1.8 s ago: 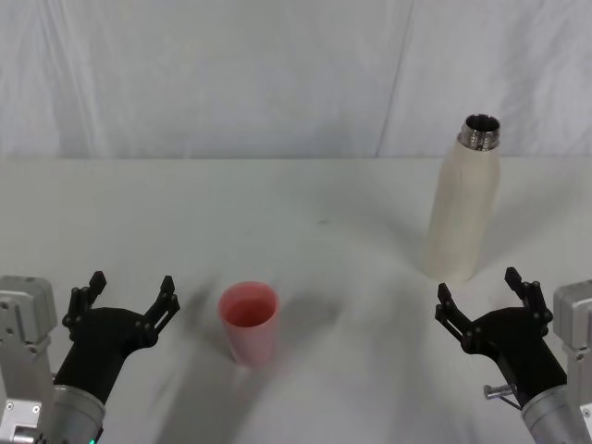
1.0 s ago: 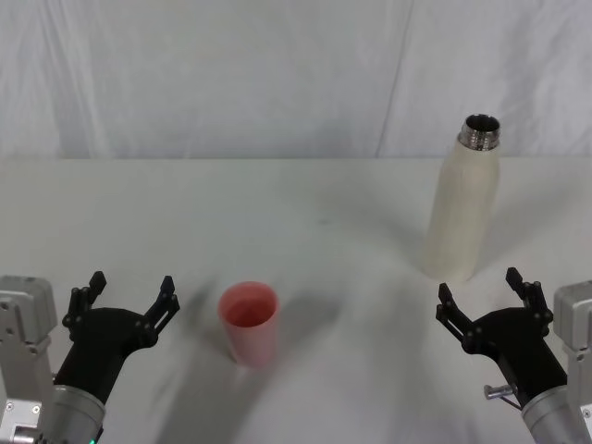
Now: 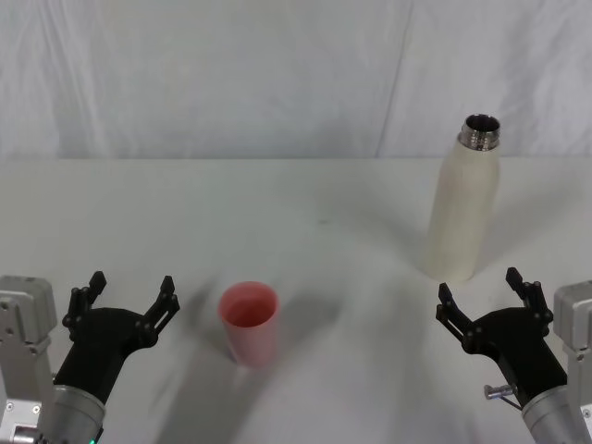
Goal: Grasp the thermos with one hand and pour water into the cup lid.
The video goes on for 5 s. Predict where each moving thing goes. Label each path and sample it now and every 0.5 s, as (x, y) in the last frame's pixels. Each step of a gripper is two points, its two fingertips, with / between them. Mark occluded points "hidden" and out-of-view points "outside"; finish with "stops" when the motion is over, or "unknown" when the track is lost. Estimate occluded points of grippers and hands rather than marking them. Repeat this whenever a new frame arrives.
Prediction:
robot's right gripper: (443, 282)/(507, 270) (443, 282)/(507, 270) (443, 282)/(507, 270) (437, 276)/(499, 262) (442, 263)/(501, 249) (442, 248)/(499, 232) (439, 237)/(494, 222) (435, 240)/(489, 227) (441, 230)/(494, 223) (440, 229)/(493, 221) (436, 226)/(489, 218)

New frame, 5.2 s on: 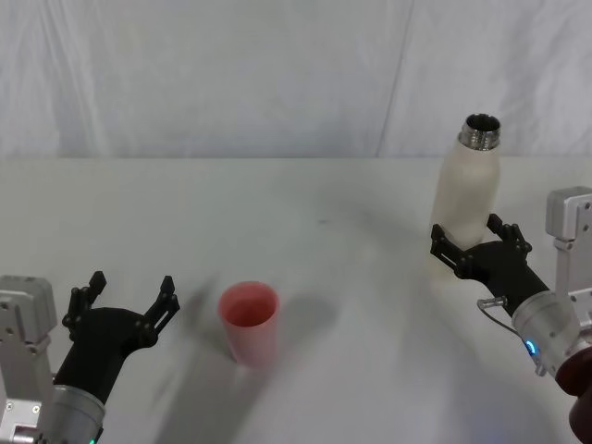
cream thermos bottle: (462, 204) (461, 203) (457, 200) (456, 199) (456, 198) (455, 195) (446, 187) (423, 202) (397, 227) (374, 240) (358, 241)
robot's right gripper: (435, 224)/(488, 216) (431, 221)/(482, 213) (424, 219)/(475, 211) (421, 216)/(471, 208) (422, 216)/(470, 209) (422, 216)/(470, 209) (416, 207)/(467, 190) (402, 226)/(450, 189) (381, 253)/(421, 207) (371, 265)/(400, 214) (368, 257)/(392, 206)

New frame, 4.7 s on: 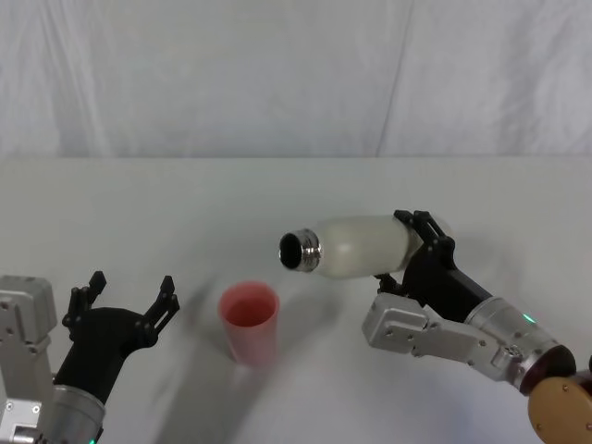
cream thermos bottle: (364, 245) (353, 239) (342, 233) (337, 236) (337, 237) (339, 236) (336, 237) (335, 235) stops
robot's right gripper: (371, 263)/(396, 212) (363, 253)/(385, 202) (350, 248)/(369, 197) (346, 248)/(361, 198) (350, 249)/(362, 199) (352, 245)/(363, 196) (348, 244)/(358, 196) (348, 242)/(357, 194) (350, 238)/(358, 190) stops

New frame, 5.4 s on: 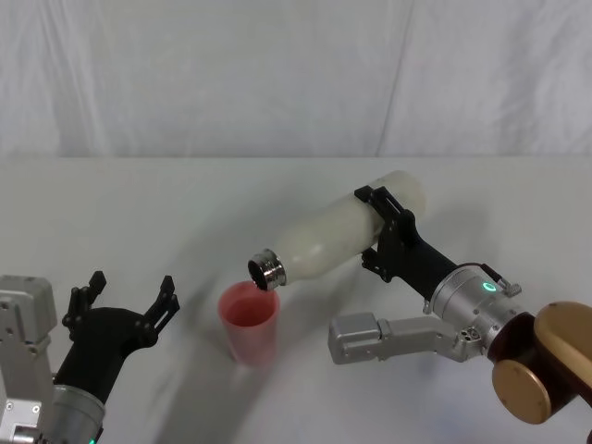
cream thermos bottle: (338, 232) (338, 233) (338, 233) (338, 233) (339, 232) (341, 229) (341, 229) (341, 232) (340, 233) (336, 236) (350, 229)

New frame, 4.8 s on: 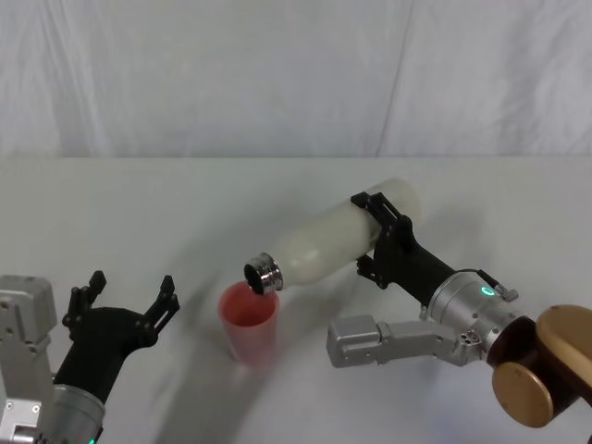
cream thermos bottle: (333, 239) (375, 215) (421, 201) (474, 203) (504, 210) (487, 211) (478, 203) (476, 202) (473, 203) stops
robot's right gripper: (345, 246)/(354, 197) (353, 234)/(381, 183) (404, 209)/(455, 177) (455, 216)/(510, 200) (466, 230)/(520, 222) (451, 229)/(504, 220) (444, 221)/(495, 211) (441, 218)/(491, 210) (440, 220)/(491, 211) stops

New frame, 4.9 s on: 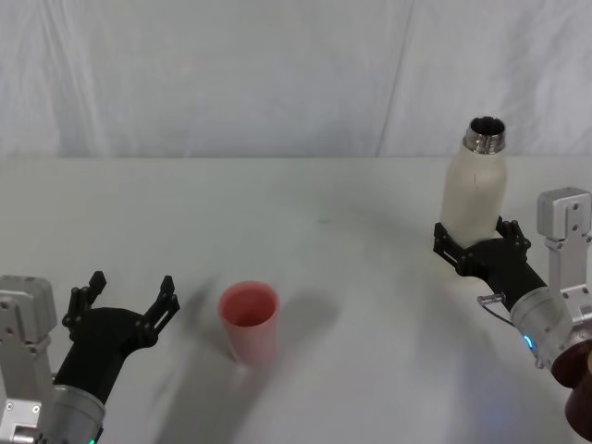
robot's right gripper: (438, 222)/(488, 213) (437, 222)/(489, 213) (437, 222)/(489, 213) (438, 222)/(489, 215) (447, 237)/(498, 229) (466, 253)/(519, 245) (471, 263)/(526, 254) (448, 288)/(503, 274) (430, 297)/(484, 281) stops

